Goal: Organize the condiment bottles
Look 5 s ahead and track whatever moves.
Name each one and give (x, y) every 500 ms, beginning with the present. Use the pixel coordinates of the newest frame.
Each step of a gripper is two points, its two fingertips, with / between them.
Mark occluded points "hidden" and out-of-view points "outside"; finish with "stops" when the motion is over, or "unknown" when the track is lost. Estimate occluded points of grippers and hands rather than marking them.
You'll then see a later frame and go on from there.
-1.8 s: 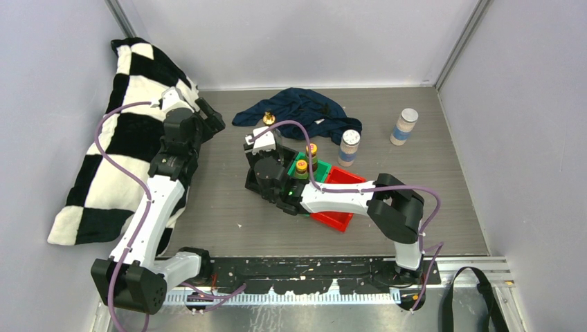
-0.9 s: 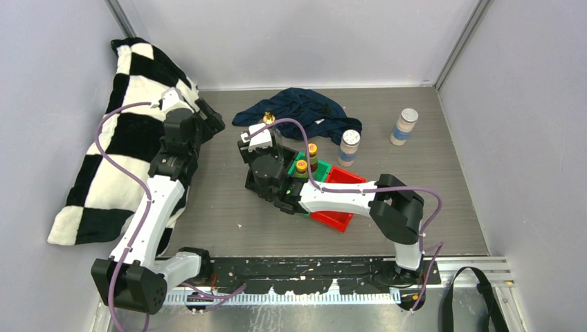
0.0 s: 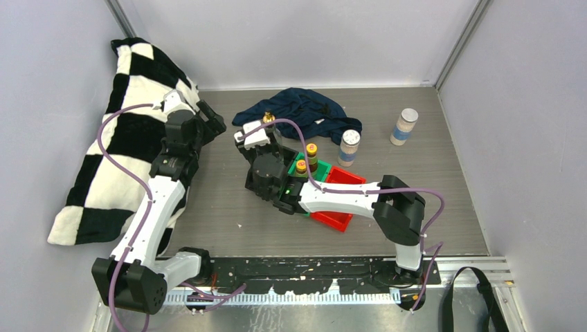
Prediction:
silver-lidded shaker jar with blue label: (404, 127) hidden hidden hidden (404, 127) (404, 127) (404, 127) (404, 127) (403, 127) (401, 126) (394, 117)
robot's right gripper: (250, 132)/(266, 128) (276, 112)/(294, 107) (344, 108)/(366, 109) (402, 113)/(429, 126) (404, 107)/(427, 119) (402, 102)/(423, 115) (398, 108)/(419, 119) (399, 108)/(417, 119) (400, 114)/(414, 123) (400, 116)/(415, 125) (394, 102)/(411, 110)

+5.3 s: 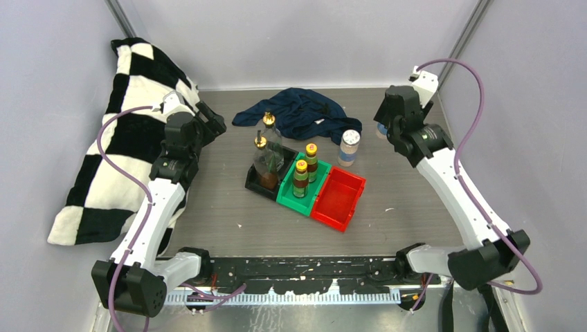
silver-lidded shaker jar with blue label: (387, 122) (374, 148) (357, 171) (347, 180) stops
robot's right gripper: (387, 110)/(407, 118) (370, 139)/(392, 142) (347, 168)/(368, 165) (338, 171)/(359, 168) (333, 176)/(353, 172) (336, 176)/(355, 173) (332, 175)/(351, 173) (333, 177)/(351, 175) (332, 176)/(351, 173) (336, 174)/(354, 173) (337, 173)/(355, 172)

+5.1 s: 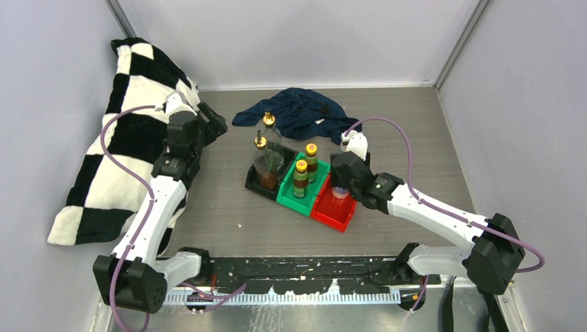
robot's right gripper: (337, 173)/(355, 172) (336, 173)/(356, 172) (334, 172)/(358, 170) (333, 155)/(358, 154) (344, 139)/(370, 141) (341, 138)/(365, 141) (341, 137)/(364, 140) (345, 137)/(361, 139) (345, 130)/(362, 133) (338, 125)/(358, 125) (336, 137)/(356, 134)

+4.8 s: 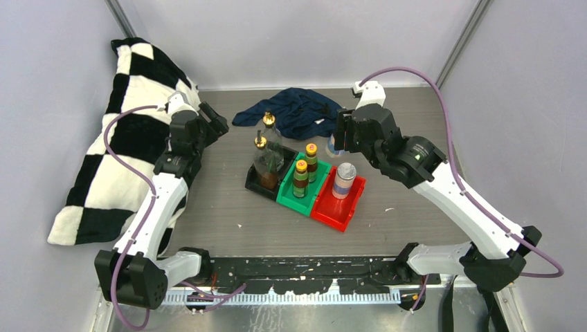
silver-lidded shaker jar with blue label: (339, 140) (339, 159) (340, 171) (341, 184) (342, 198) (345, 204) (340, 203) (339, 202) stops
robot's right gripper: (337, 132)/(357, 130) (335, 152)/(355, 147) (336, 168)/(356, 161) (339, 181)/(359, 173) (339, 191)/(357, 182) (338, 198)/(356, 189) (332, 198)/(350, 189) (330, 198)/(348, 189) (331, 195)/(348, 187) stops

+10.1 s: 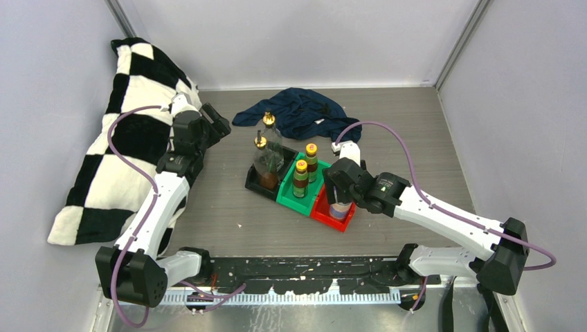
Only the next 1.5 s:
robot's left gripper: (208, 131)/(226, 120) (209, 131)/(226, 121) (210, 127)/(231, 118) (218, 133)/(239, 126)
robot's right gripper: (330, 192)/(352, 187) (330, 190)/(353, 185) (335, 155)/(365, 150) (374, 130)/(408, 134)

